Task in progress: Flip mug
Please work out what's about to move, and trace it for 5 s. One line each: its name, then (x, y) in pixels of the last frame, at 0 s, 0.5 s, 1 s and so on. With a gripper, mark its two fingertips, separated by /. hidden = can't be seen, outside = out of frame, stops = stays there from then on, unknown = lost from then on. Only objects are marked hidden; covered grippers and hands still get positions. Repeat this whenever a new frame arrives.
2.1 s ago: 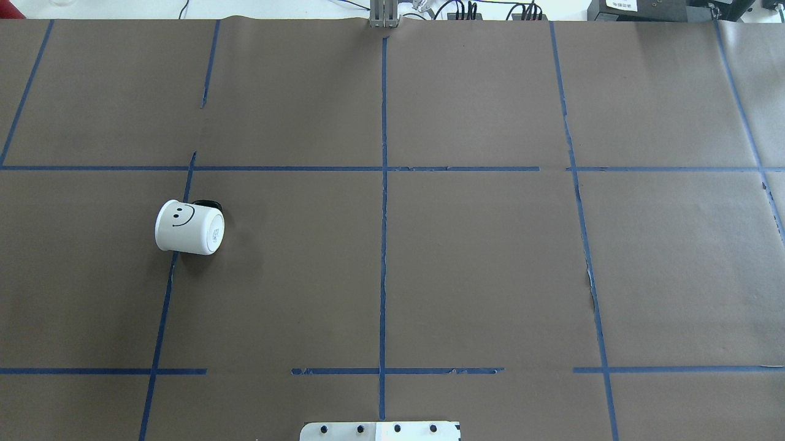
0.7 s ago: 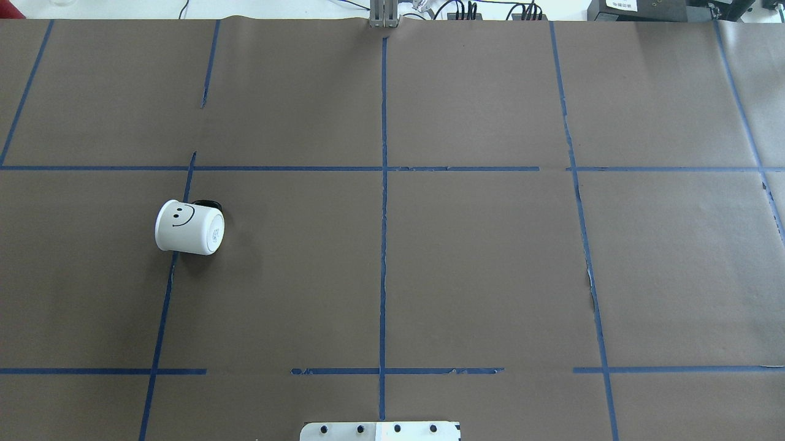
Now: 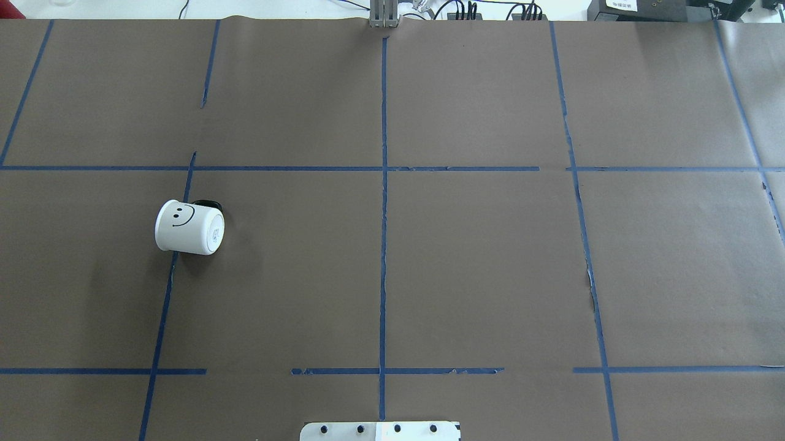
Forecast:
robot's left gripper: outside outside/(6, 168) (26, 188)/(44, 162) (102, 182)/(109, 153) (119, 177)/(130, 160) (136, 196)/(147, 185) (143, 210)/(151, 200) (158, 211)/(166, 200) (171, 216)/(179, 207) (186, 219)/(193, 211) (193, 217)/(195, 215)

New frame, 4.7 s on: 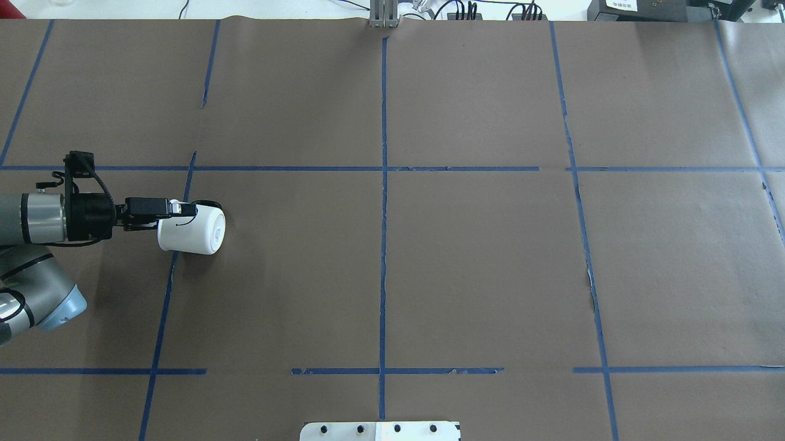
white smiley mug with black handle: (193, 228) (196, 226) (212, 216) (254, 192) (297, 167) (356, 164) (391, 191) hidden hidden hidden hidden
robot's left gripper: (188, 219)/(195, 211) (192, 217)/(192, 217) (196, 213)/(196, 211) (229, 189)/(229, 188) (293, 149)/(294, 147) (364, 147)/(367, 146) (407, 179)/(410, 178) (406, 199)/(409, 199) (400, 203)/(403, 202) (394, 205)/(397, 204) (385, 206)/(402, 202)

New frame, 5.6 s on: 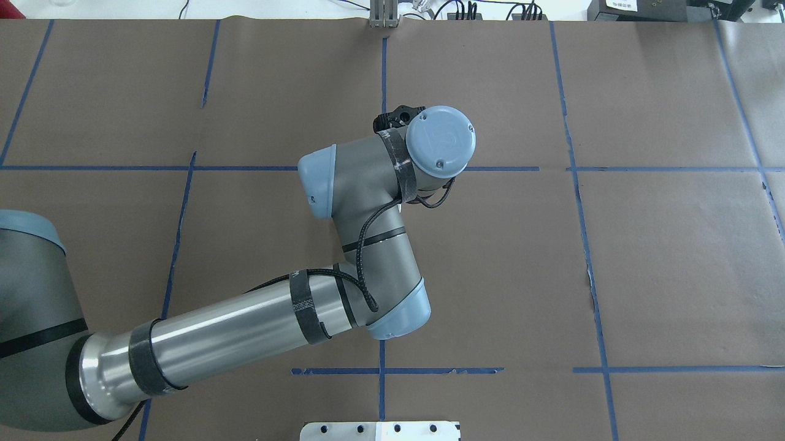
robot's left gripper: (376, 201)/(421, 191) (332, 176)/(381, 166) (199, 106)/(255, 102) outside/(14, 44) outside outside outside outside stops

